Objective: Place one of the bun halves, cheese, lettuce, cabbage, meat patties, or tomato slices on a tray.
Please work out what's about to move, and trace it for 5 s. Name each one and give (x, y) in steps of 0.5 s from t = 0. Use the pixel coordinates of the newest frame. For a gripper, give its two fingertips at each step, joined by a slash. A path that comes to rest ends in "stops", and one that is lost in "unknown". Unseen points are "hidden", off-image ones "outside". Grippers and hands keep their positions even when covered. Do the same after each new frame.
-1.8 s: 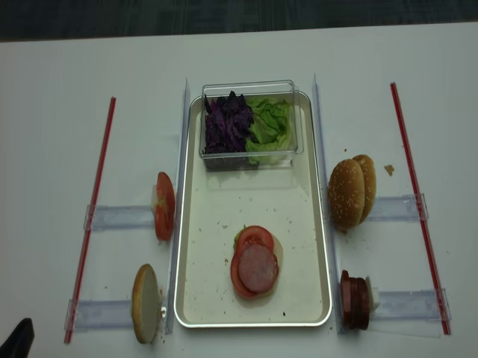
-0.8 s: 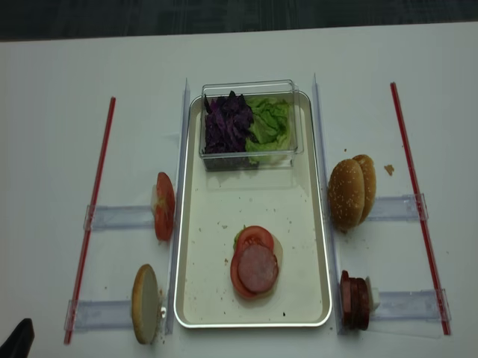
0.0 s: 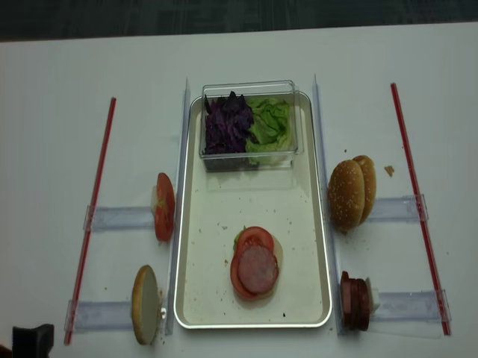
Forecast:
black gripper: outside outside outside (13, 285)/(66, 279) (29, 201)/(81, 198) (56, 160)/(107, 157) (89, 138)/(137, 135) (122, 116)/(168, 114) (182, 119)/(228, 116) (207, 118)/(247, 116) (209, 128)/(247, 126)

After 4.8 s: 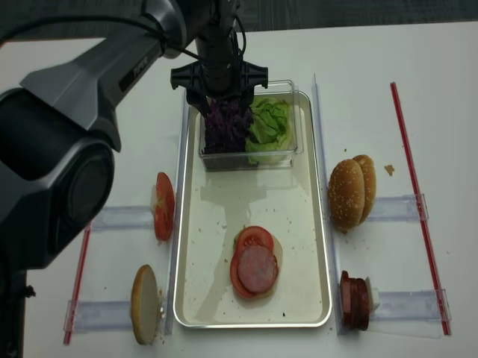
purple cabbage strip: (227, 125) (227, 125) (227, 125) (227, 125) (227, 125) (227, 125) (227, 125) (226, 122) (228, 106) (236, 90) (252, 97)
black gripper: (207, 118)/(246, 116) (210, 132)/(246, 130) (209, 134)/(243, 132) (211, 135)/(240, 133) (216, 135)/(236, 133) (220, 134)/(233, 133) (225, 133)/(230, 133) (224, 128)/(229, 128) (227, 108)/(231, 108) (236, 92)/(240, 92) (252, 101)/(256, 101)

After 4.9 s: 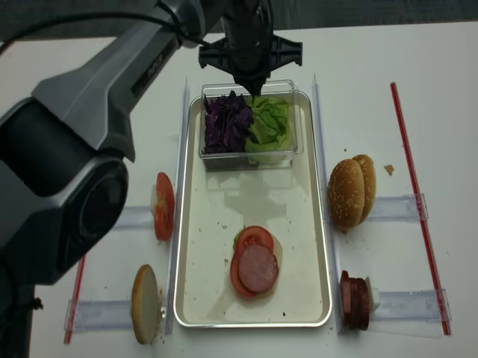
purple cabbage strip: (252, 92) (248, 128) (247, 193) (249, 231) (253, 250) (255, 262) stops
black gripper: (252, 95)/(257, 95) (247, 134)/(252, 134) (246, 202)/(251, 202) (248, 241)/(252, 241) (251, 261)/(256, 261) (253, 273)/(258, 273) (253, 275)/(257, 275) (249, 275)/(259, 276) (244, 274)/(263, 277) (237, 264)/(269, 269) (236, 229)/(279, 236)

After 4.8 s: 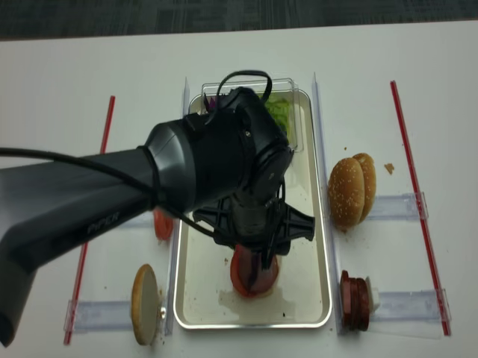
black gripper: (232, 249)/(273, 256) (241, 199)/(289, 205) (243, 155)/(296, 160) (211, 122)/(263, 125) (107, 81)/(155, 79) (48, 69)/(95, 64) (37, 143)/(87, 140) (14, 267)/(55, 260) outside outside outside

